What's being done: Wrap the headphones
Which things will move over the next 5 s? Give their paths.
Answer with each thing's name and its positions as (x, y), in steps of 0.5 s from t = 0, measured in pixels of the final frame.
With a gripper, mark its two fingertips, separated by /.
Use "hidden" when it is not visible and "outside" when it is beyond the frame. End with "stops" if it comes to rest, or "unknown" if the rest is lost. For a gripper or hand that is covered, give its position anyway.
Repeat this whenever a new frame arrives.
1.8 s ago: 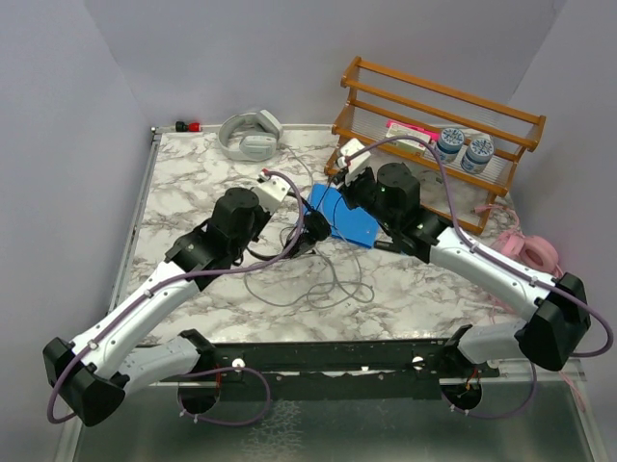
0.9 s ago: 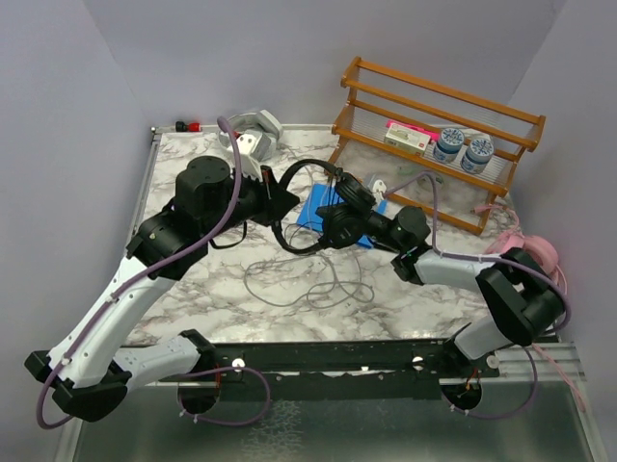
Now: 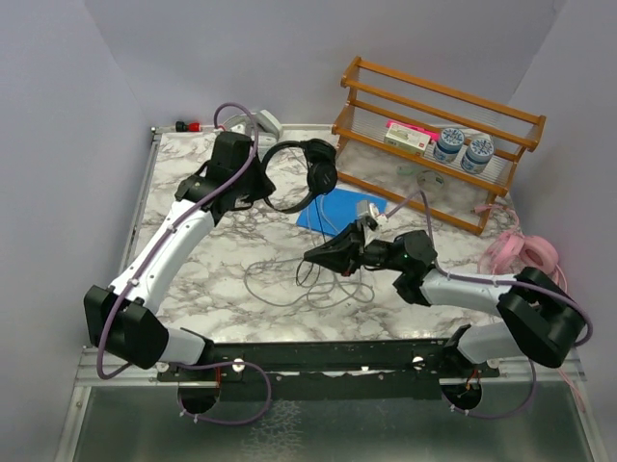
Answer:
black headphones: (302, 174) (271, 183) (285, 204) (288, 217) (301, 229) (314, 232) (324, 208) (336, 204) (338, 200) (336, 188) (324, 161)
robot's left gripper: (271, 186)/(272, 186) (232, 187)/(233, 187) (236, 196)/(237, 196) (245, 202)/(246, 203) (263, 214)/(264, 214) (290, 217)/(291, 218) (299, 202)/(300, 202) (310, 200)/(311, 201) (315, 200)/(315, 200) (316, 191)/(317, 191) (295, 169)/(296, 169)
robot's right gripper: (304, 255)/(304, 255) (294, 226)/(295, 225) (301, 210)/(302, 209) (320, 191)/(321, 190) (328, 188)/(329, 187) (329, 207)/(332, 205) (325, 213)/(329, 206) (334, 237)/(343, 221) (330, 232)/(339, 218) (326, 225)/(326, 225) (318, 263)/(318, 262)

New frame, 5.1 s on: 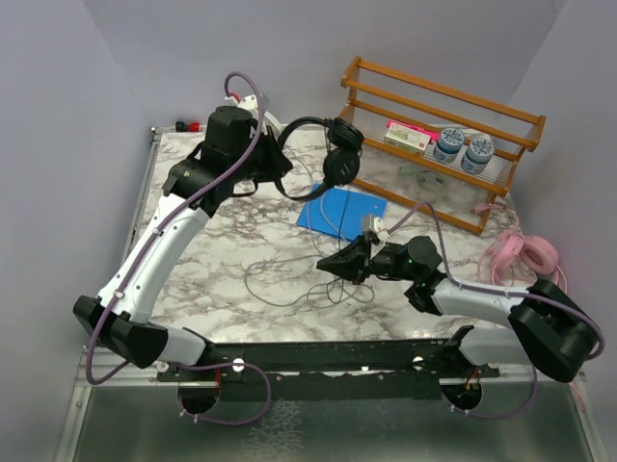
black headphones: (322, 158) (310, 138) (279, 132) (270, 173) (283, 204) (297, 225) (313, 208) (315, 192) (309, 188) (301, 188) (297, 192)
robot's left gripper: (289, 164)/(290, 164) (282, 152)/(283, 151) (237, 142)/(238, 142) (225, 172)/(226, 172) (247, 195)/(248, 195) (267, 210)/(268, 211) (286, 197)/(287, 198) (286, 193)/(287, 193) (286, 187)/(287, 187) (273, 185)/(274, 185) (261, 202)/(262, 202)
robot's right gripper: (317, 263)/(317, 263) (311, 270)/(311, 269) (312, 250)/(312, 249) (322, 209)/(322, 209) (325, 183)/(325, 183) (329, 187)/(330, 186) (325, 215)/(326, 214) (320, 231)/(321, 228) (323, 247)/(323, 246) (313, 252)/(313, 251) (303, 231)/(303, 231)

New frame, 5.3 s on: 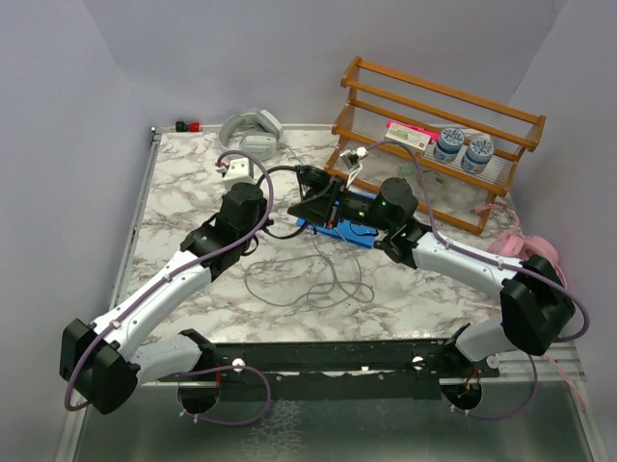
black headphones: (297, 199) (299, 206) (302, 214) (296, 217) (265, 195) (226, 200) (204, 208) stops
robot's left gripper: (263, 206)/(264, 206) (267, 210)/(268, 210) (270, 218)/(271, 218) (267, 225)/(268, 225) (238, 211)/(239, 211) (209, 224)/(210, 223) (187, 235)/(197, 219) (168, 193)/(188, 167) (199, 149)/(222, 130) (210, 154)/(227, 138) (221, 155)/(226, 151)
robot's right gripper: (289, 210)/(290, 209) (284, 182)/(287, 181) (283, 177)/(289, 176) (304, 171)/(315, 166) (318, 192)/(342, 180) (332, 209)/(360, 192) (329, 212)/(355, 195) (327, 213)/(353, 196) (329, 213)/(355, 195) (332, 215)/(358, 197) (325, 216)/(351, 199)

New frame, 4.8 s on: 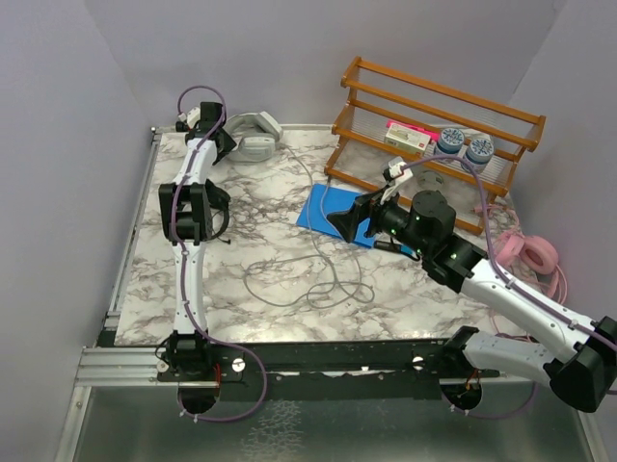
white-grey headphones: (251, 138) (270, 146) (291, 179) (312, 228) (324, 252) (326, 254) (325, 254) (325, 254) (325, 254) (321, 248) (302, 224)
robot's left gripper: (216, 159)/(226, 149) (235, 159)/(239, 157) (231, 163)/(235, 160) (276, 226)/(280, 224) (284, 262)/(294, 255) (267, 247)/(298, 244) (277, 233)/(304, 243) (281, 239)/(298, 246) (287, 241)/(296, 245) (283, 229)/(288, 231) (250, 221)/(256, 222)
robot's right gripper: (327, 215)/(353, 199) (326, 216)/(352, 199) (338, 211)/(366, 193) (346, 214)/(376, 203) (347, 219)/(377, 210) (345, 223)/(375, 214) (343, 225)/(372, 216) (345, 225)/(374, 215) (346, 226)/(375, 216) (348, 225)/(378, 216) (352, 218)/(383, 213)

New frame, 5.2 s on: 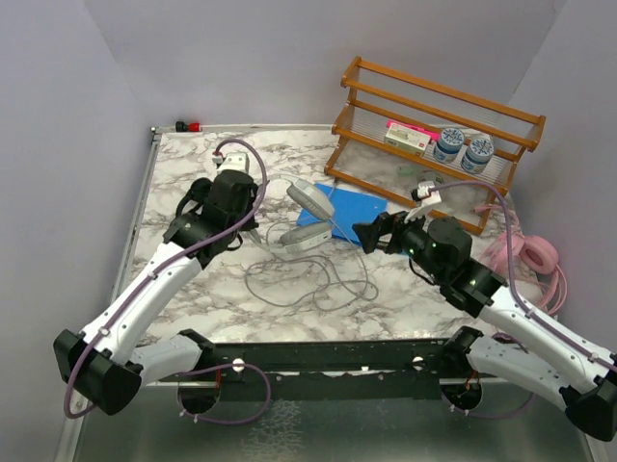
white-grey headphones: (294, 215) (305, 208) (318, 206) (327, 207) (331, 206) (334, 204) (336, 202) (330, 195) (295, 161) (281, 163) (290, 204)
robot's left gripper: (245, 212)/(251, 211) (252, 196)/(258, 196) (268, 202)/(274, 201) (278, 204)/(283, 203) (283, 204)/(288, 203) (285, 199)/(290, 199) (287, 196)/(292, 196) (284, 192)/(289, 192) (249, 182)/(254, 182) (180, 153)/(186, 150) (223, 199)/(229, 199)
robot's right gripper: (354, 225)/(384, 216) (339, 247)/(361, 233) (329, 240)/(350, 220) (341, 226)/(348, 218) (373, 219)/(378, 215) (346, 231)/(368, 212) (328, 228)/(347, 209) (345, 207)/(346, 207) (371, 199)/(371, 198) (364, 217)/(365, 217) (404, 179)/(404, 179)

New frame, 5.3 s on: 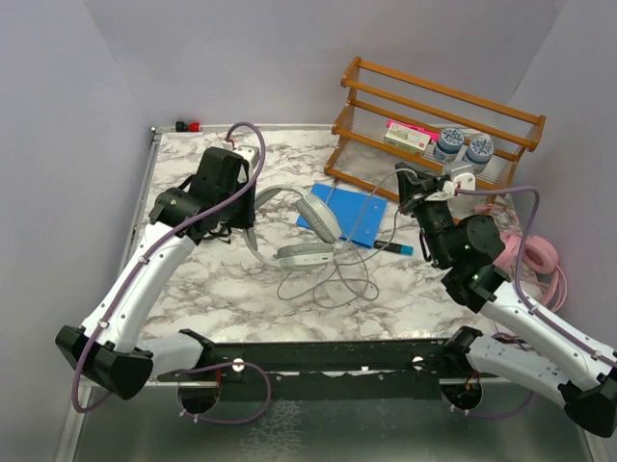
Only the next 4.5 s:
white-grey headphones: (296, 229) (310, 243) (322, 247) (334, 261) (321, 249) (332, 261) (340, 269) (351, 245) (349, 192) (339, 147)
robot's left gripper: (250, 216)/(255, 217) (267, 228)/(271, 229) (285, 231)/(289, 232) (299, 238)/(302, 241) (279, 228)/(284, 230) (299, 243)/(303, 245) (305, 245)/(309, 247) (313, 224)/(316, 226) (321, 178)/(323, 178) (307, 149)/(309, 147)
robot's right gripper: (399, 162)/(399, 161) (392, 156)/(393, 156) (341, 161)/(341, 160) (346, 151)/(347, 150) (369, 146)/(369, 145) (351, 158)/(352, 158) (348, 151)/(348, 151) (342, 188)/(343, 187) (330, 214)/(331, 213) (306, 241)/(306, 240)

